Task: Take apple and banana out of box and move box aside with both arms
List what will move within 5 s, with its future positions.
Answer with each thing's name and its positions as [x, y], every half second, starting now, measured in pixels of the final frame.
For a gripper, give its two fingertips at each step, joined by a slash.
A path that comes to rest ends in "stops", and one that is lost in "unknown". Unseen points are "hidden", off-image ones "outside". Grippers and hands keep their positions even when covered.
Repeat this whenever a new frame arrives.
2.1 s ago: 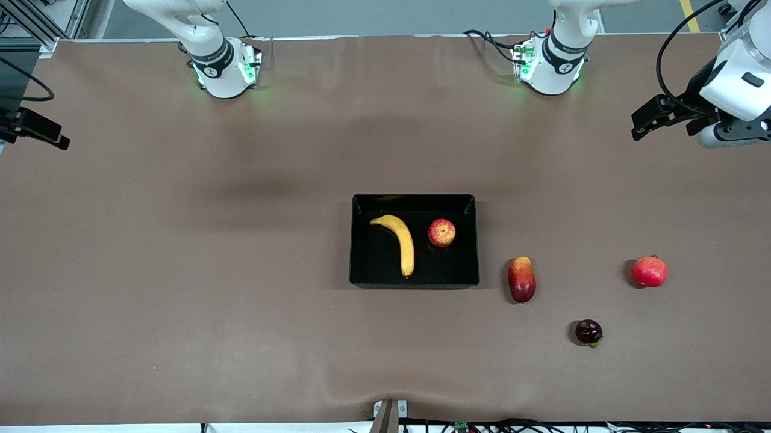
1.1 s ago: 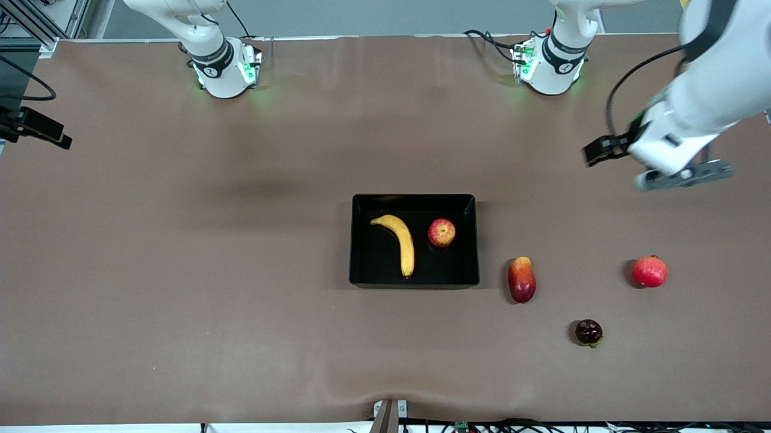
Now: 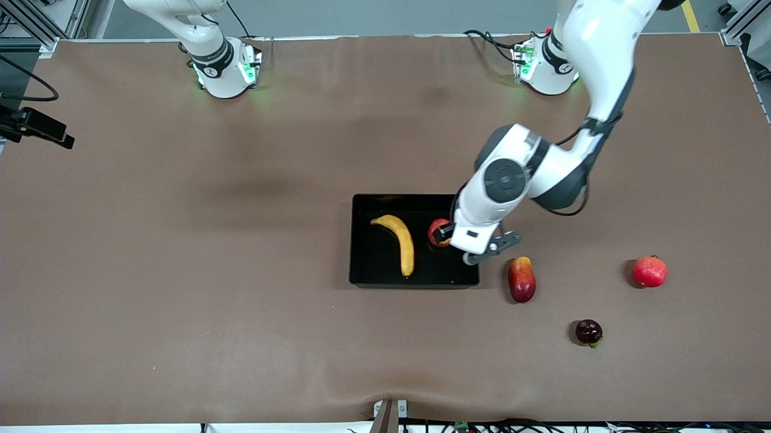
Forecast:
red-yellow apple: [442, 232] [442, 232] hidden hidden [518, 248] [540, 248] [563, 248] [562, 248] [557, 254] [557, 254] hidden
robot's left gripper: [444, 237]/[474, 222] [433, 239]/[462, 225] [429, 238]/[454, 227] [432, 240]/[455, 229] [502, 248]/[530, 237] [596, 254]/[626, 250] [580, 259]/[605, 256] [551, 249]/[575, 247] [545, 253]/[569, 252] [547, 260]/[579, 259] [498, 251]/[534, 245]
robot's right gripper: [22, 138]/[71, 144] [23, 138]/[71, 144] [23, 138]/[71, 144] [28, 140]/[76, 145] [31, 141]/[80, 145] [54, 154]/[101, 157] [72, 173]/[119, 175] stops

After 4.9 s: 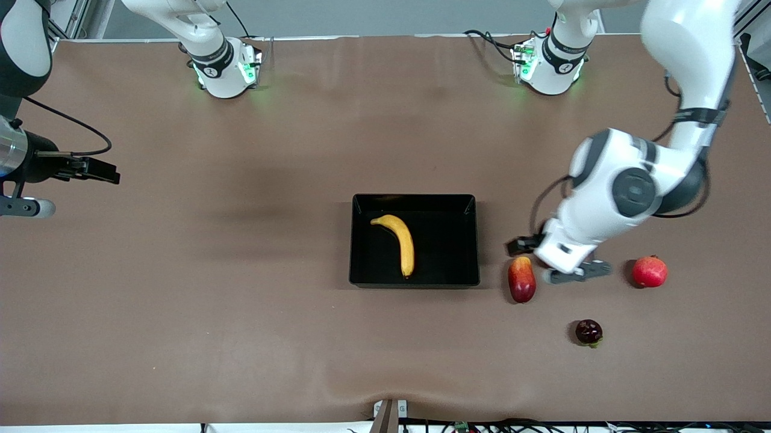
yellow banana: [399, 242] [399, 242] [399, 242] [398, 242] [392, 243] [394, 242] [428, 243] [520, 247] [594, 245] [614, 248] [604, 256]
robot's left gripper: [515, 254]/[550, 248] [428, 241]/[463, 234] [396, 252]/[428, 244] [383, 254]/[413, 245] [388, 253]/[403, 248] [390, 253]/[402, 249] [413, 256]/[427, 252] [516, 262]/[532, 260] [598, 252]/[614, 253] [613, 253]/[627, 256] [592, 264]/[605, 268]
robot's right gripper: [71, 176]/[116, 179] [70, 177]/[116, 180] [71, 177]/[116, 180] [70, 177]/[115, 180] [71, 178]/[116, 181] [73, 179]/[118, 182] [91, 182]/[133, 183] [118, 196]/[159, 195] [176, 227]/[214, 223] [227, 234]/[264, 225] [237, 247]/[272, 239]

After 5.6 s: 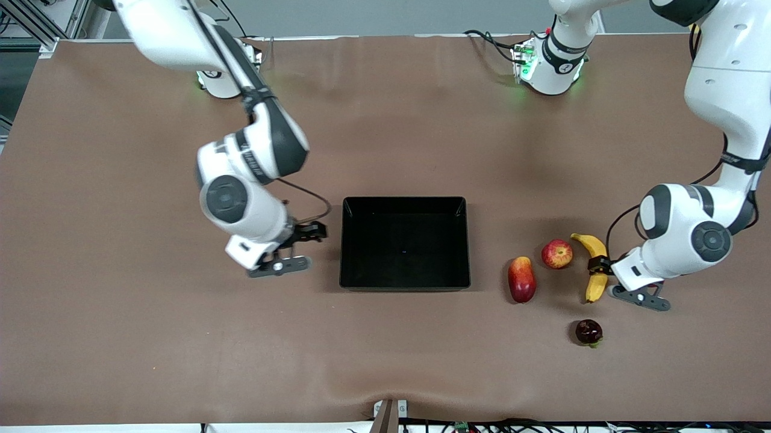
black box: [405, 243] [405, 243] [405, 243] [401, 246] [339, 265] [233, 276] [202, 272] [175, 268] [158, 265] stops
robot's left gripper: [593, 273]/[623, 281] [643, 261]/[687, 268] [671, 210]/[722, 212] [678, 166]/[731, 163] [661, 157]/[713, 152] [660, 157]/[712, 152] [663, 155]/[715, 150] stops
robot's right gripper: [281, 244]/[317, 238] [332, 243]/[365, 238] [333, 245]/[353, 243] [341, 246]/[343, 246] [276, 259]/[278, 259] [168, 272]/[170, 272] [106, 264]/[107, 264] [89, 265]/[90, 265] [86, 266]/[101, 266] [77, 272]/[110, 270] [97, 253]/[134, 253]

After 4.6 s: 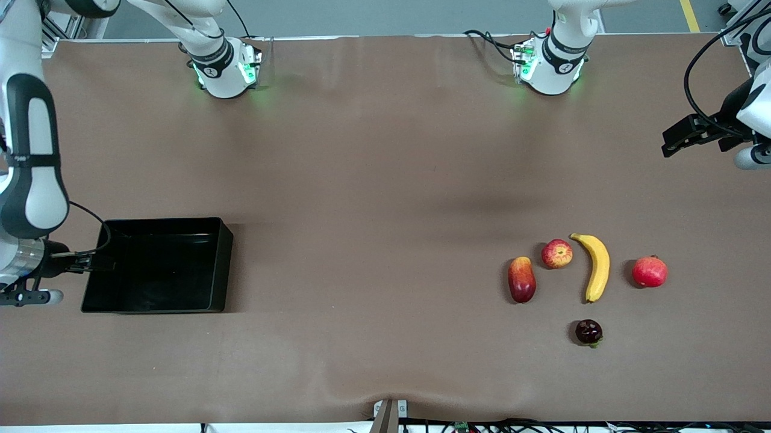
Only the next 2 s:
robot's left gripper: [666, 153]/[718, 148] [666, 153]/[718, 147] [670, 149]/[723, 143] [668, 145]/[721, 139] [675, 136]/[729, 130]
robot's right gripper: [82, 269]/[116, 268] [97, 244]/[136, 245] [76, 201]/[120, 200] [69, 152]/[114, 152] [61, 141]/[108, 140]

